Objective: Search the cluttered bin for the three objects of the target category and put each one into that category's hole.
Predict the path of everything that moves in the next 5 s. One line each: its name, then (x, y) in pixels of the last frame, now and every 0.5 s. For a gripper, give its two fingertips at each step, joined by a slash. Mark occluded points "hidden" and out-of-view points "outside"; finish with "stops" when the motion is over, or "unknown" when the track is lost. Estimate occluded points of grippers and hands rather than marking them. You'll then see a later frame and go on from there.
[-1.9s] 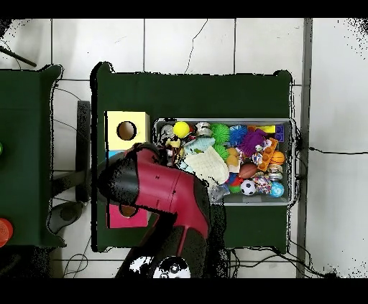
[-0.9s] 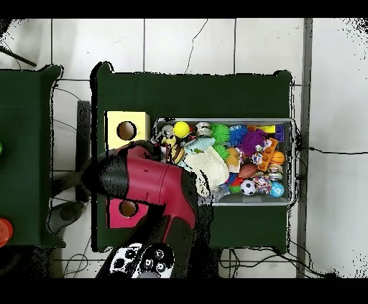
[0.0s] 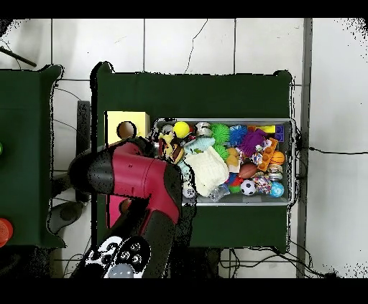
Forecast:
yellow plush duck: (167, 139) (166, 137) (167, 137) (169, 137) (170, 137) (170, 137) (171, 137) (173, 140) (170, 140) (164, 133) (163, 132)
robot gripper: (162, 134)/(171, 143) (161, 131)/(170, 141) (162, 131)/(170, 140) (164, 131)/(172, 141) (164, 131)/(172, 141) (165, 131)/(173, 141) (166, 132)/(174, 141) (168, 135)/(176, 144) (165, 134)/(173, 143) (158, 127)/(166, 136) (157, 126)/(165, 135)

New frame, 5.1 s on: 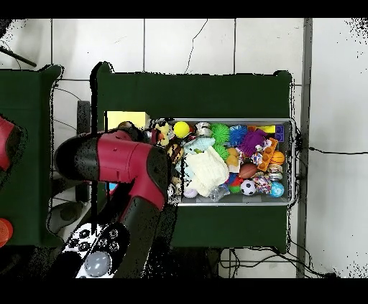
yellow plush duck: (163, 132) (161, 132) (158, 135) (154, 139) (153, 143) (151, 150) (151, 157) (151, 161) (154, 162) (154, 164) (149, 165)
robot gripper: (157, 126)/(165, 135) (155, 126)/(163, 135) (152, 129)/(160, 138) (149, 132)/(157, 141) (147, 135)/(155, 144) (146, 143)/(153, 152) (145, 149)/(153, 159) (145, 153)/(153, 163) (148, 154)/(156, 164) (148, 156)/(155, 165) (144, 157)/(151, 167)

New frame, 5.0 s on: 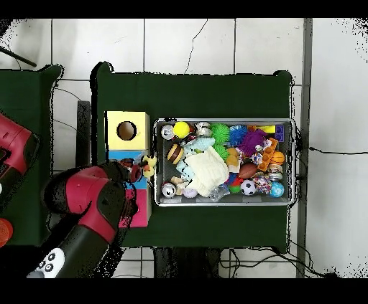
yellow plush duck: (149, 165) (141, 168) (137, 169) (136, 163) (136, 162) (138, 162) (138, 163) (141, 167) (146, 170) (150, 170) (150, 169)
robot gripper: (144, 157)/(151, 167) (137, 159)/(143, 169) (133, 159)/(139, 169) (131, 154)/(138, 164) (132, 154)/(139, 163) (133, 154)/(140, 163) (133, 154)/(140, 164) (137, 159)/(144, 169) (141, 161)/(148, 170) (145, 161)/(152, 171) (145, 161)/(152, 170)

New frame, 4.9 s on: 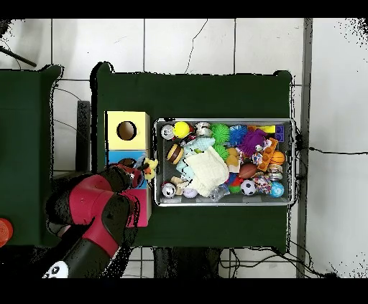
yellow plush duck: (150, 169) (150, 169) (173, 155) (175, 174) stops
robot gripper: (145, 161)/(152, 170) (145, 161)/(152, 170) (142, 153)/(149, 165) (142, 153)/(149, 165) (142, 152)/(148, 163) (141, 152)/(148, 162) (143, 153)/(146, 158) (143, 153)/(145, 156) stops

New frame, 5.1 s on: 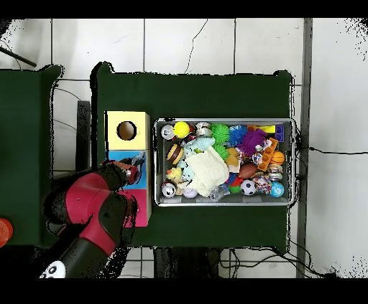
robot gripper: (142, 153)/(144, 155) (137, 151)/(139, 154) (131, 149)/(134, 151) (129, 150)/(132, 152) (128, 151)/(130, 153) (131, 152)/(134, 154) (137, 154)/(140, 156) (140, 150)/(142, 153) (140, 148)/(142, 151) (139, 147)/(143, 151) (138, 148)/(147, 159)

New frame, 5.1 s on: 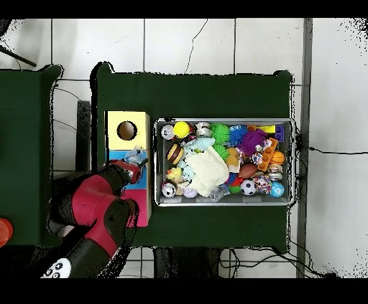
robot gripper: (138, 148)/(147, 159) (139, 147)/(148, 159) (138, 147)/(147, 159) (136, 148)/(145, 161) (133, 151)/(139, 166) (132, 150)/(137, 165) (132, 149)/(138, 164) (146, 145)/(152, 159) (174, 147)/(180, 161) (172, 147)/(179, 161) (168, 149)/(175, 162)

